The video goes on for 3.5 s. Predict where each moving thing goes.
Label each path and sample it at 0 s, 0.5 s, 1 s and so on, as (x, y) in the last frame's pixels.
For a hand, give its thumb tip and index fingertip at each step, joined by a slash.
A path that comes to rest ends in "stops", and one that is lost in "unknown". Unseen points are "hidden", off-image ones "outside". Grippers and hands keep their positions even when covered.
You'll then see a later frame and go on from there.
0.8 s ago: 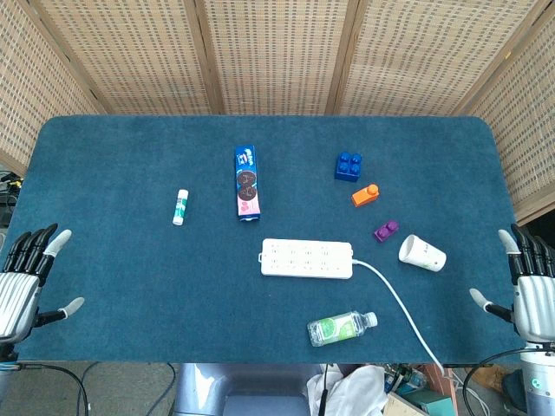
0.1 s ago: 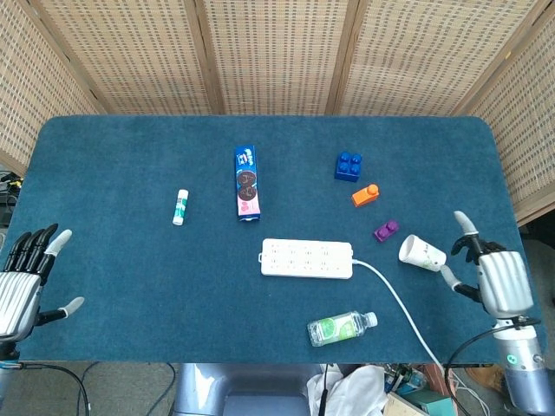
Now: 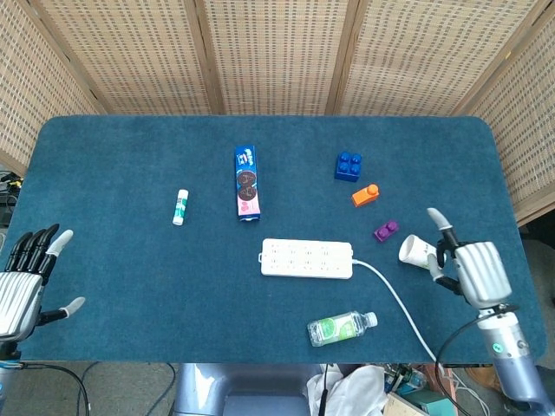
right robot hand: (431, 257)/(431, 211) (352, 259)/(335, 244) (350, 264)/(335, 251) (350, 267)/(336, 255) (351, 268)/(338, 257) (351, 267)/(338, 256) (355, 263)/(343, 244) (376, 269)/(369, 224)

